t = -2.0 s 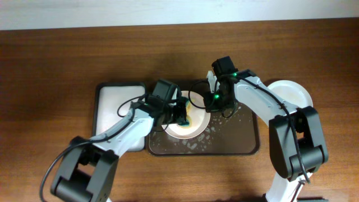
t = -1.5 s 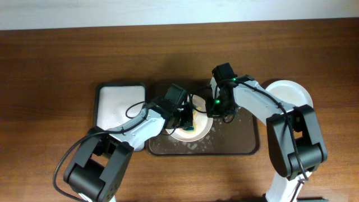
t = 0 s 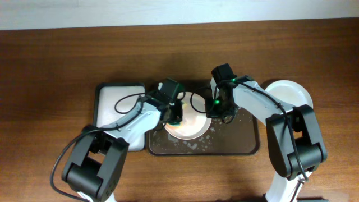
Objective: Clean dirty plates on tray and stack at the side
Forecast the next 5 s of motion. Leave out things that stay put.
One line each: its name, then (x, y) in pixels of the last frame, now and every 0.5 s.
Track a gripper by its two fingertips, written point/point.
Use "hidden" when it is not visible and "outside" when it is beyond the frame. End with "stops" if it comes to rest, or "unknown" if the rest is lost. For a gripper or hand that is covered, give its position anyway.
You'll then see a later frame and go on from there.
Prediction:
pale pink plate: (187, 116) (187, 116) (187, 116) (188, 116) (188, 116) (200, 103) (200, 98) (201, 93) (202, 93) (203, 93) (209, 88)
green and yellow sponge: (176, 114) (157, 111) (140, 108) (128, 109) stops
robot's left gripper: (175, 115)/(175, 115) (169, 108)/(169, 108) (137, 106)/(137, 106) (122, 109)/(135, 108) (110, 111)/(136, 108) (110, 114)/(136, 111) stops
robot's right gripper: (210, 116)/(210, 116) (210, 116)/(210, 116) (210, 116)/(212, 116) (210, 116)/(211, 116) (210, 113)/(210, 113) (227, 98)/(227, 98) (237, 90)/(237, 90) (219, 91)/(219, 91) (220, 90)/(220, 90) (220, 89)/(220, 89) (223, 88)/(224, 88)

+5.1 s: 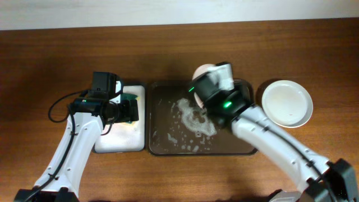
pale pink plate: (211, 87) (278, 89) (287, 103) stops
robot's left gripper: (110, 114)/(136, 111) (110, 114)/(136, 111) (110, 114)/(136, 111) (109, 141)/(136, 135) (101, 135)/(130, 135) (101, 135)/(130, 136) (101, 135)/(130, 136) (101, 136)/(130, 136) (101, 136)/(130, 136) (100, 144)/(129, 144) (101, 128)/(130, 130)
robot's right gripper: (234, 87)/(235, 87) (305, 105)/(305, 105) (286, 101)/(299, 114) (229, 130)/(254, 131) (245, 133)/(275, 130) (247, 133)/(277, 131) (258, 124)/(288, 123) (248, 123)/(277, 120) stops

